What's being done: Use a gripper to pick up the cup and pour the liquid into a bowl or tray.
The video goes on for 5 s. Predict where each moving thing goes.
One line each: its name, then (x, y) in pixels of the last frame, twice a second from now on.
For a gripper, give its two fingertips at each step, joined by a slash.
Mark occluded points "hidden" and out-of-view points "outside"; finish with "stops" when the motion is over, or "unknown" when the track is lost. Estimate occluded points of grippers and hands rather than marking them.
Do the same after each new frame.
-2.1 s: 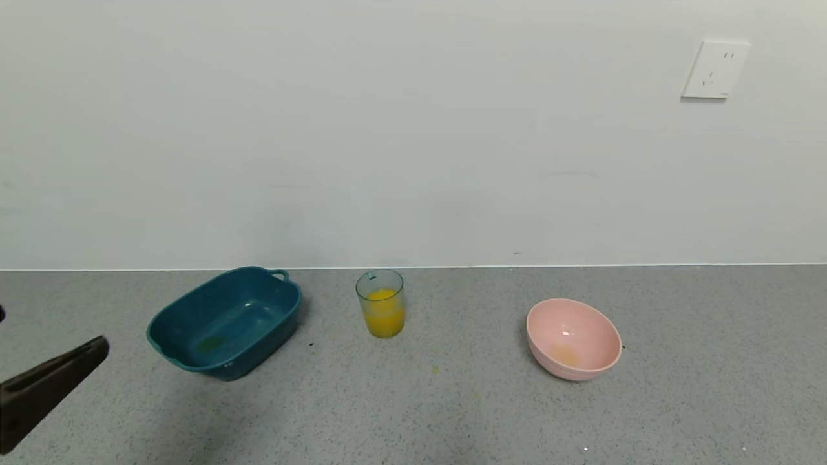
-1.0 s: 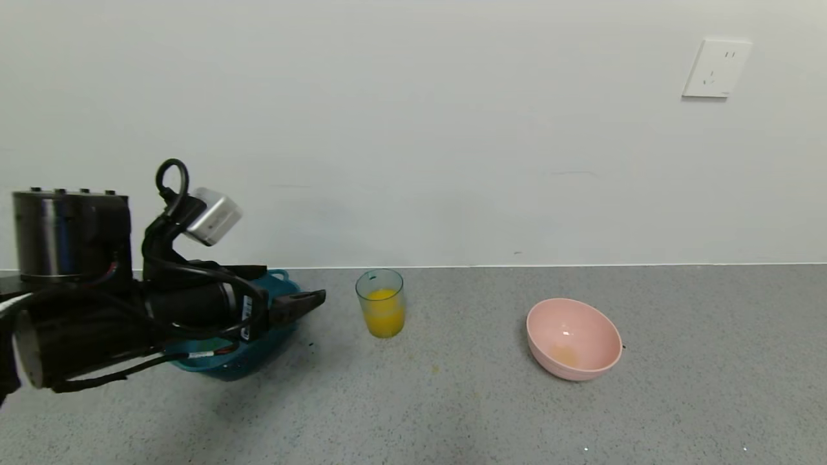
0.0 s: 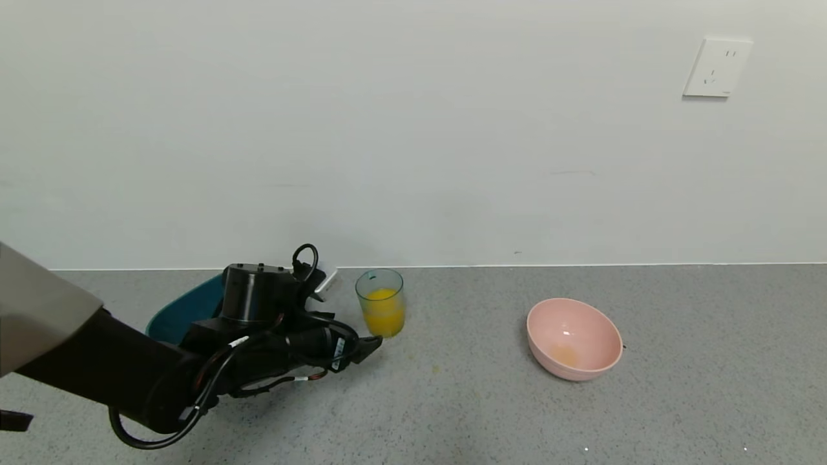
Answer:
robot's left gripper: (329, 316)/(376, 337) (344, 317)/(389, 334) (351, 319)/(395, 333) (353, 317)/(397, 330) (358, 307)/(401, 318) (360, 305)/(403, 316) (362, 301)/(405, 312) (362, 299)/(405, 309) (365, 299)/(401, 307) stops

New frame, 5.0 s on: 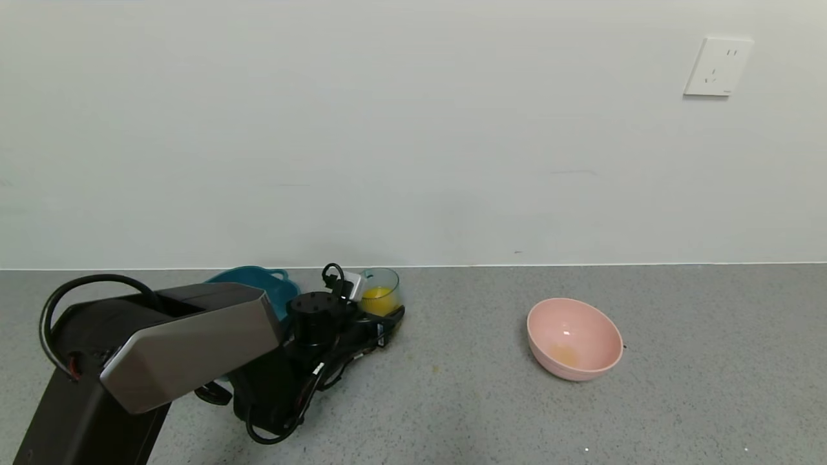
clear blue cup: (379, 302) (384, 289) (390, 276) (418, 258) (446, 248) (468, 247) (486, 254) (499, 261) (510, 266) (519, 269) (526, 273)
robot's left gripper: (366, 299)/(398, 307) (365, 293)/(397, 300) (375, 275)/(409, 284) (404, 255)/(439, 267) (427, 246)/(463, 260) (447, 244)/(483, 261) (463, 250)/(498, 269) (472, 254)/(507, 276) (481, 259)/(514, 284) (492, 260)/(524, 288) (497, 262)/(528, 292)

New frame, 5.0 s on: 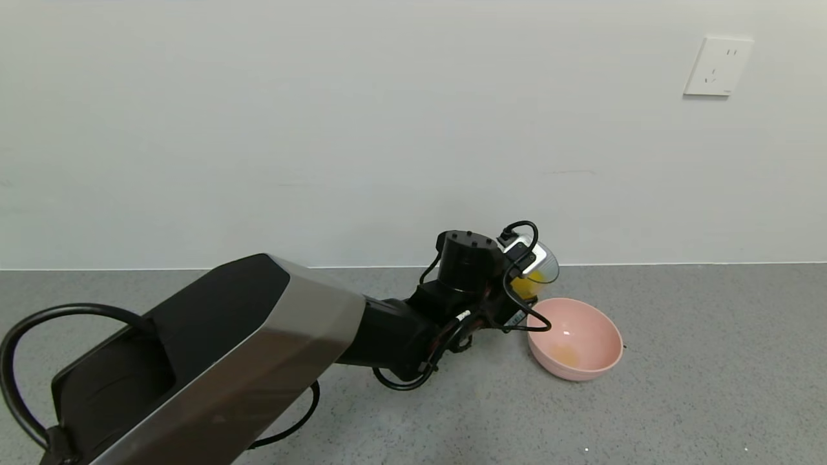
robot's left gripper: (497, 262)/(528, 292) (499, 266)/(527, 297) (499, 261)/(526, 294) (502, 257)/(528, 290) (503, 257)/(528, 291) (505, 256)/(527, 291) (508, 257)/(528, 293) (511, 254)/(527, 291) stops

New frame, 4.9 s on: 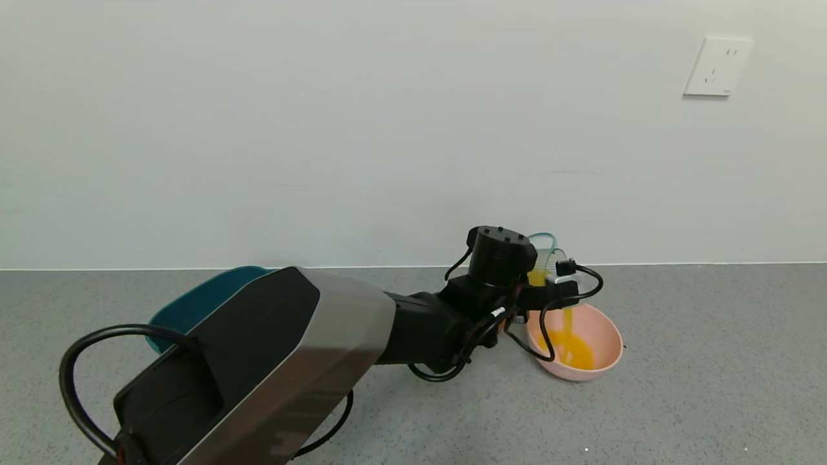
clear blue cup: (541, 273) (539, 274) (540, 274) (541, 274) (549, 276) stops
robot's left gripper: (515, 247)/(521, 286) (512, 249)/(515, 287) (512, 248)/(513, 287) (517, 246)/(514, 284) (528, 247)/(522, 285) (532, 249)/(524, 287) stops

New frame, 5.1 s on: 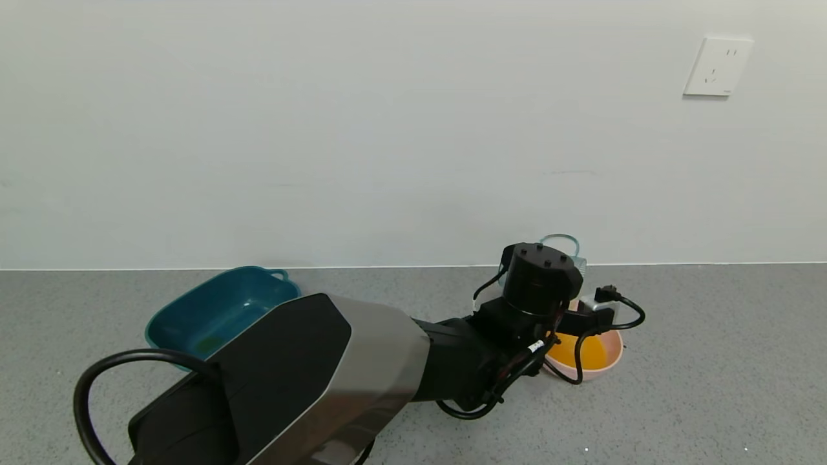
clear blue cup: (550, 275) (537, 272) (524, 268) (489, 261) (454, 268) (435, 267) (420, 263) (410, 269) (409, 277) (409, 283) (408, 289)
robot's left gripper: (534, 248)/(529, 286) (516, 258)/(525, 297) (496, 256)/(514, 294) (452, 247)/(483, 277) (423, 259)/(462, 278) (411, 262)/(451, 274) (401, 263)/(440, 268) (389, 268)/(426, 270) (391, 277)/(426, 278) (392, 286)/(426, 287) (392, 292)/(425, 293)

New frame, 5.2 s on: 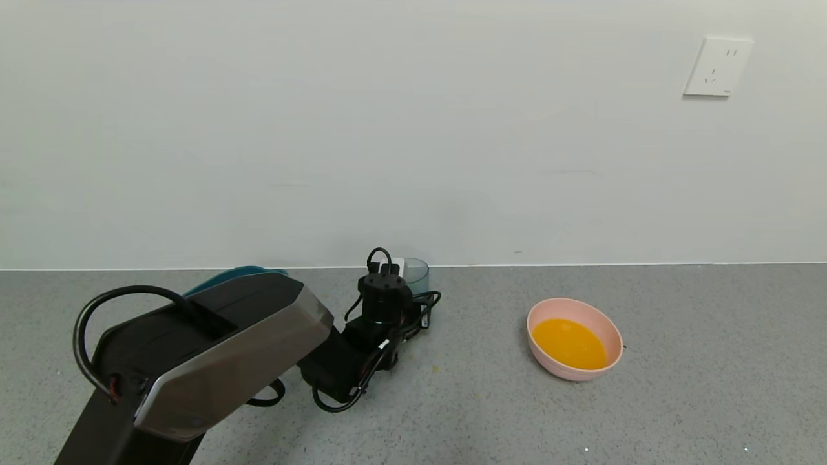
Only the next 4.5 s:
robot's left gripper: (392, 292)/(425, 293) (388, 294)/(428, 296) (385, 292)/(429, 294) (381, 293)/(429, 298) (353, 294)/(409, 303) (285, 312)/(354, 324) (137, 372)/(231, 389) outside/(20, 407) outside outside

